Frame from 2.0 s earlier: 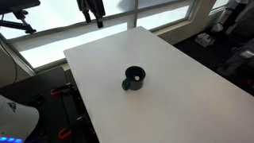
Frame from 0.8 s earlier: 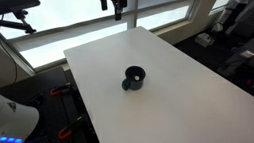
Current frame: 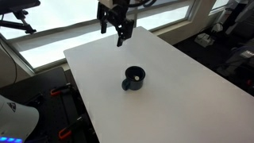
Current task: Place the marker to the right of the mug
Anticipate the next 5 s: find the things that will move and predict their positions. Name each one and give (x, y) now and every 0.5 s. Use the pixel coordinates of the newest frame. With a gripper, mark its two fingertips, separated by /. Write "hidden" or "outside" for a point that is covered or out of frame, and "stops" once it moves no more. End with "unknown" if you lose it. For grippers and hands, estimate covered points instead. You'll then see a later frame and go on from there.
gripper: (119, 45)/(104, 33) (117, 50)/(99, 40) (129, 53)/(110, 47) (145, 55)/(124, 53) (147, 57)/(127, 55) (151, 61)/(132, 60) (149, 60)/(133, 61) (142, 63)/(130, 62) (139, 69)/(127, 67) (138, 74)/(128, 72) (138, 74)/(128, 72)

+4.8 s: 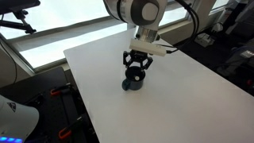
white marker with orange cap: (135, 77) (135, 77) (135, 77) (135, 78) (134, 78) (138, 71) (143, 66) (155, 69) (163, 75) (170, 81) (163, 82)
gripper: (138, 74)/(128, 72) (140, 76)/(129, 74) (139, 79)/(130, 77) (135, 80)/(131, 79) (135, 80)/(131, 79) (136, 76)/(132, 75) (144, 67)/(140, 66) (159, 72)/(155, 70) (172, 83)/(169, 81) (171, 83)/(168, 81) (158, 85)/(155, 83)

